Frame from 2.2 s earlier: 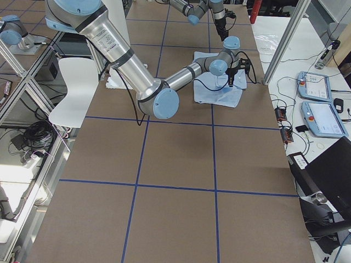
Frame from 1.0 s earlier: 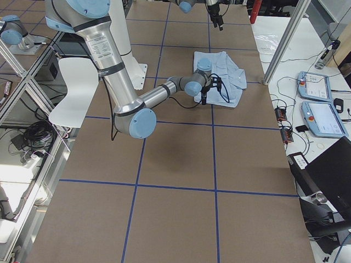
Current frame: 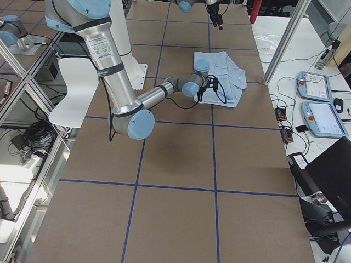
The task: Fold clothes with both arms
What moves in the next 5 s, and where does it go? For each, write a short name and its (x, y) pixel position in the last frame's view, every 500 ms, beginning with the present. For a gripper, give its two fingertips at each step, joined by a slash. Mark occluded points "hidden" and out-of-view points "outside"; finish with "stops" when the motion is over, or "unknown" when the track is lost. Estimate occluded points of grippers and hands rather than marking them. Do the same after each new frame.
light blue shirt: (219, 79) (208, 84) (197, 89) (188, 93) (182, 95) (176, 96) stops
robot's left gripper: (216, 27)/(221, 30) (214, 24)/(219, 27) (212, 21)/(217, 24) (211, 20)/(216, 23) (208, 23)/(212, 26) (190, 42)/(194, 46) (181, 56)/(185, 62) (182, 59)/(185, 64) (181, 61)/(184, 66) (181, 64)/(184, 68) (182, 66)/(182, 66)
robot's right gripper: (199, 100)/(199, 100) (189, 99)/(189, 99) (166, 100)/(166, 100) (139, 94)/(139, 94) (135, 85)/(136, 92) (160, 71)/(163, 84) (172, 70)/(174, 83) (174, 70)/(176, 83) stops

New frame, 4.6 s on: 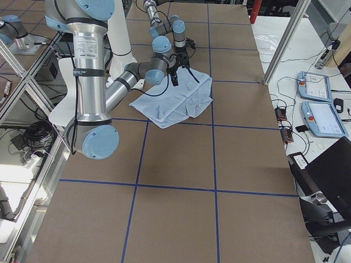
light blue shirt: (175, 96) (176, 95) (180, 93) (189, 88) (198, 85) stops
robot's left gripper: (181, 64)/(184, 68) (183, 65)/(183, 65) (194, 60)/(194, 60) (215, 62)/(215, 62) (230, 63)/(230, 63) (233, 62)/(234, 63) (228, 52)/(233, 56) (218, 38)/(221, 42) (215, 36)/(219, 40) stops
robot's right gripper: (175, 71)/(177, 84) (175, 72)/(177, 85) (176, 73)/(178, 86) (177, 73)/(179, 87) (177, 75)/(179, 88) (179, 74)/(181, 87) (183, 70)/(186, 82) (180, 73)/(184, 84) (174, 76)/(177, 84) (174, 80)/(178, 86) (173, 84)/(178, 90)

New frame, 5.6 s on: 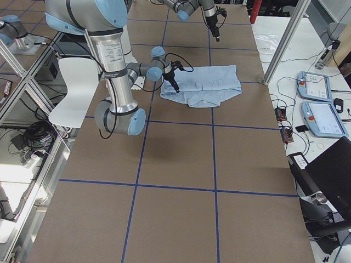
robot's right gripper: (174, 86)/(178, 92) (173, 89)/(177, 95) (170, 87)/(175, 94) (169, 88)/(174, 95) (170, 89)/(174, 96) (170, 95)/(175, 101) (169, 105)/(174, 111) (178, 91)/(183, 98) (183, 86)/(189, 93) (182, 89)/(188, 95) (180, 91)/(187, 96)

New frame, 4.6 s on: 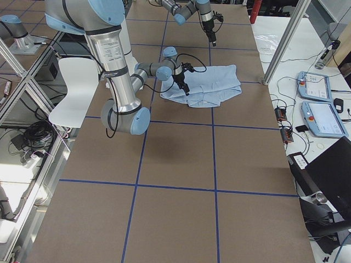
robot's right gripper: (181, 89)/(187, 95) (181, 91)/(187, 97) (182, 94)/(188, 99) (185, 97)/(191, 103) (190, 106)/(198, 112) (197, 94)/(204, 100) (202, 86)/(210, 92) (199, 89)/(206, 94) (198, 92)/(206, 97) (203, 98)/(211, 103) (210, 102)/(219, 108)

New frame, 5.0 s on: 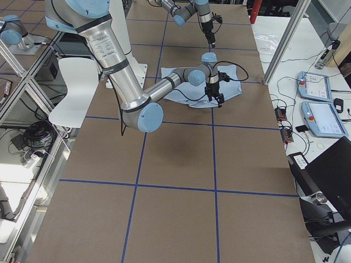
robot's left gripper: (210, 44)/(213, 48) (203, 49)/(206, 53) (185, 56)/(189, 59) (167, 64)/(171, 69) (162, 66)/(165, 71) (162, 68)/(164, 72) (162, 68)/(164, 73) (162, 69)/(164, 73) (163, 71)/(163, 71) (166, 68)/(166, 68) (170, 66)/(170, 66)
robot's right gripper: (210, 102)/(219, 107) (204, 96)/(213, 104) (194, 91)/(200, 101) (187, 89)/(191, 100) (187, 88)/(190, 99) (186, 88)/(190, 98) (186, 88)/(190, 99) (186, 88)/(190, 99) (186, 88)/(190, 99) (186, 87)/(189, 98) (179, 84)/(178, 95)

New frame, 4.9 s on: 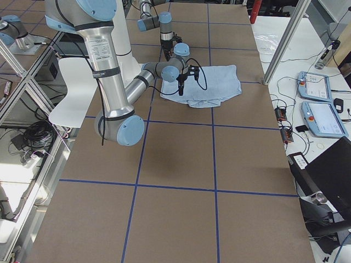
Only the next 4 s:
robot's right gripper: (181, 84)/(181, 95) (172, 85)/(167, 94) (165, 86)/(158, 94) (165, 88)/(158, 96) (167, 89)/(159, 96) (166, 89)/(159, 96) (164, 92)/(161, 95) (163, 90)/(163, 90) (164, 85)/(164, 85)

